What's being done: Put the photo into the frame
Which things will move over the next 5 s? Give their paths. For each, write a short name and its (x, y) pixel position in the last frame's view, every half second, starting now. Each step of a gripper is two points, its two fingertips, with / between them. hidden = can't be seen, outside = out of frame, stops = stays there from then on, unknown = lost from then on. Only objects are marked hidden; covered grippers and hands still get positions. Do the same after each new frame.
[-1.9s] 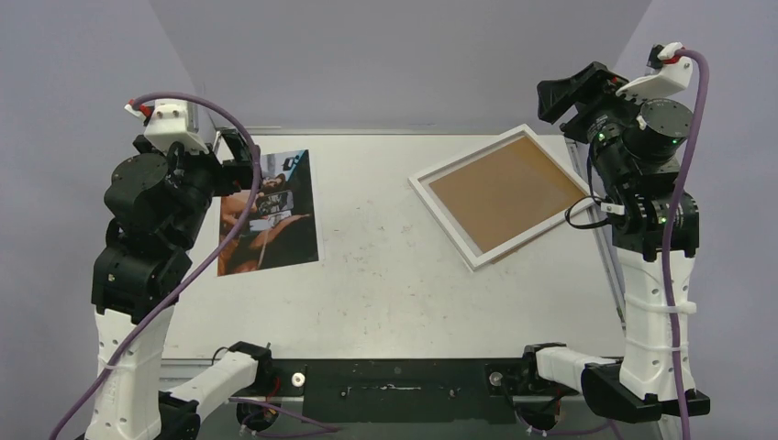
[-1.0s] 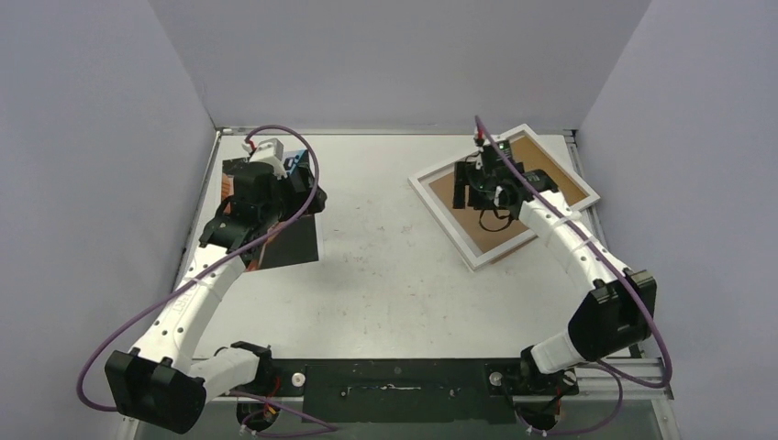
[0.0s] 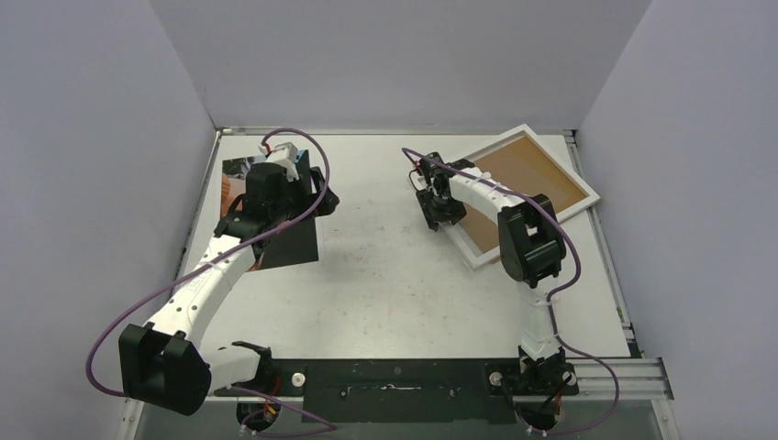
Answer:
white wooden picture frame: (501, 192) (501, 192) (494, 192) (488, 194) (483, 199) (481, 201) (483, 201) (487, 200) (492, 197) stops
robot's left gripper: (307, 206)/(337, 200) (310, 209)/(340, 202) (316, 204)/(345, 197) (337, 193)/(362, 183) (369, 195)/(386, 180) (395, 188)/(406, 176) (409, 177)/(411, 174) (411, 178)/(413, 175) (419, 169)/(421, 169) (418, 174)/(421, 174) (421, 179)/(424, 179)
robot's right gripper: (436, 228)/(450, 223) (440, 228)/(446, 226) (436, 218)/(441, 216) (419, 215)/(425, 213) (417, 222)/(423, 220) (413, 220)/(419, 218) (412, 222)/(421, 219) (451, 175)/(476, 187) (478, 144)/(490, 172) (481, 121)/(486, 150) (484, 130)/(485, 138)

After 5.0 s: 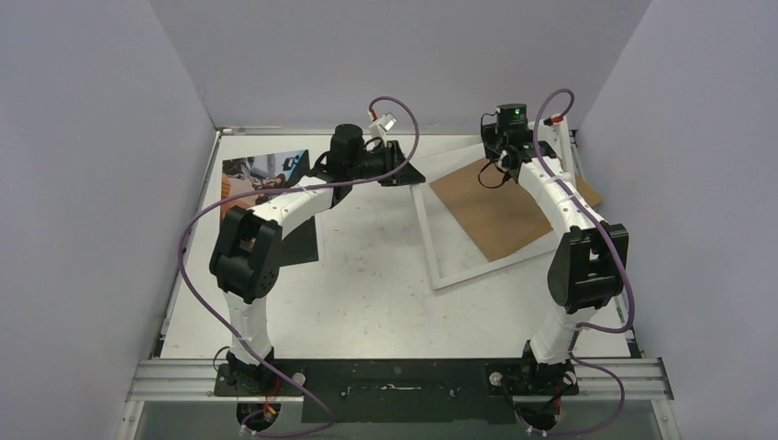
white wooden picture frame: (497, 201) (523, 195) (530, 180) (506, 165) (434, 155) (377, 149) (361, 150) (354, 147) (348, 142) (349, 140) (358, 139)
robot's left gripper: (422, 179)/(424, 179) (410, 178)/(424, 179) (359, 149)/(375, 155) (316, 143)/(340, 139) (338, 172)/(359, 161) (376, 167)/(388, 157) (368, 177)/(385, 169) (359, 184)/(379, 177) (364, 180)/(372, 175) (349, 173)/(353, 171) (326, 171)/(329, 169)
robot's right gripper: (485, 131)/(486, 137) (506, 127)/(508, 134) (525, 118)/(527, 125) (475, 92)/(478, 98) (397, 106)/(400, 111) (350, 90)/(351, 94) (339, 99)/(340, 104) (338, 91)/(339, 96) (336, 83)/(336, 88) (347, 87)/(347, 92) (398, 100)/(399, 109)

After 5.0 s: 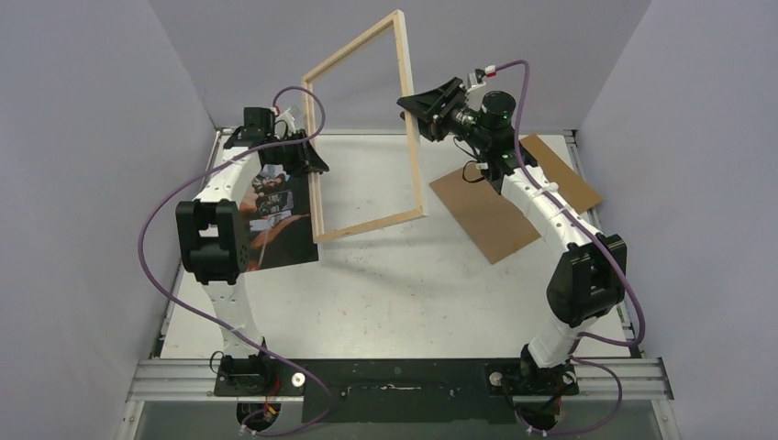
white wooden picture frame: (359, 139) (350, 150) (328, 179) (322, 200) (321, 214) (320, 216) stops
robot's left gripper: (324, 170)/(328, 168) (305, 180)/(309, 178) (277, 204)/(281, 201) (267, 232)/(271, 230) (263, 233)/(268, 231) (260, 235)/(265, 233) (240, 229)/(262, 221) (315, 194)/(345, 190) (389, 201)/(410, 200) (416, 192)/(435, 193) (406, 193)/(427, 196)
robot's right gripper: (398, 102)/(400, 112) (394, 136)/(399, 143) (378, 177)/(382, 181) (368, 213)/(372, 216) (361, 226)/(373, 232) (383, 215)/(401, 220) (406, 211)/(425, 217) (487, 205)/(504, 219) (500, 245)/(514, 262) (483, 254)/(493, 271) (482, 258)/(493, 275)

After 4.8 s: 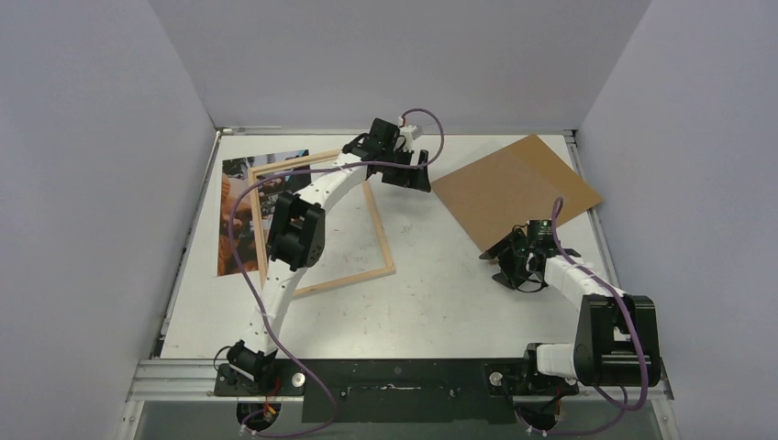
clear plastic sheet: (490, 197) (481, 198) (481, 198) (481, 198) (481, 198) (481, 198) (481, 198) (480, 198) (472, 198) (457, 199) (438, 202)
robot's left gripper: (409, 185)/(430, 189) (405, 192)/(426, 199) (411, 196)/(429, 199) (403, 194)/(421, 194) (402, 193)/(420, 193) (408, 185)/(426, 187) (414, 184)/(431, 183) (410, 186)/(425, 182) (403, 186)/(419, 182) (393, 181)/(410, 177) (363, 194)/(383, 187)
robot's right gripper: (482, 259)/(492, 275) (477, 248)/(486, 265) (475, 247)/(484, 264) (471, 252)/(480, 268) (474, 255)/(484, 271) (477, 253)/(487, 267) (472, 246)/(483, 260) (467, 247)/(478, 262) (462, 248)/(472, 263) (447, 249)/(458, 263) (440, 249)/(451, 263)

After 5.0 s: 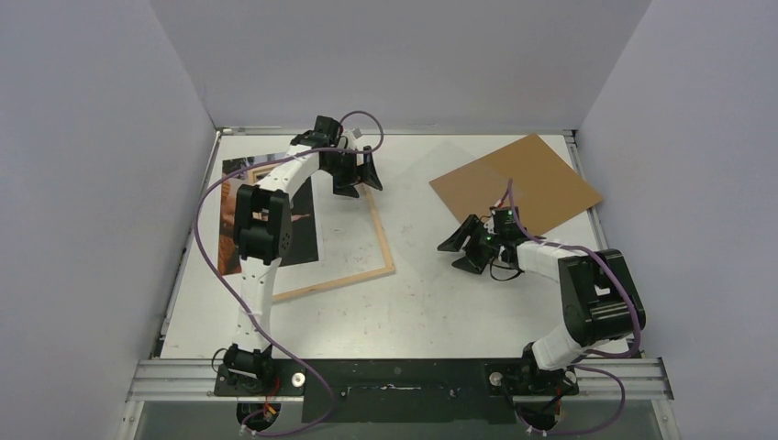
clear plastic sheet: (436, 202) (434, 202) (434, 202) (434, 202) (403, 199) (371, 197) (341, 194) (328, 196) (310, 201) (300, 203) (298, 202)
robot's left gripper: (361, 195)/(382, 188) (353, 208)/(372, 203) (363, 216)/(376, 208) (367, 210)/(368, 209) (357, 195)/(357, 195) (346, 165)/(346, 165) (333, 147)/(333, 147) (318, 153)/(318, 153) (289, 181)/(289, 181) (277, 184)/(277, 184) (264, 175)/(264, 175)
robot's right gripper: (439, 249)/(451, 262) (440, 250)/(453, 262) (440, 250)/(452, 262) (440, 250)/(452, 262) (443, 248)/(457, 261) (450, 180)/(470, 190) (417, 113)/(439, 114) (379, 124)/(396, 111) (362, 136)/(377, 115) (352, 151)/(362, 124) (333, 166)/(338, 132)

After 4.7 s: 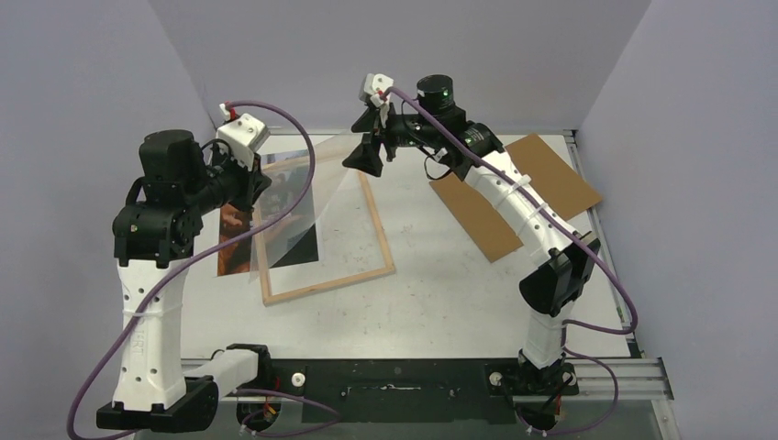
clear plastic sheet: (298, 203) (299, 202) (300, 201) (306, 202) (313, 204) (321, 205) (356, 168) (399, 120) (411, 134) (423, 147) (430, 160)
robot's left gripper: (271, 180)/(271, 180) (266, 171)/(266, 171) (277, 163)/(277, 163) (284, 163)/(284, 163) (286, 167)/(286, 167) (272, 151)/(293, 180) (262, 139)/(297, 175) (274, 158)/(307, 180) (266, 212)/(297, 206) (246, 249)/(273, 232) (254, 243)/(266, 234)
robot's right gripper: (342, 162)/(349, 132) (329, 164)/(333, 129) (342, 187)/(340, 157) (351, 188)/(350, 174) (348, 182)/(348, 178) (353, 180)/(353, 180) (366, 165)/(366, 165) (417, 105)/(417, 105) (429, 96)/(429, 96) (435, 117)/(435, 117) (441, 131)/(441, 131)

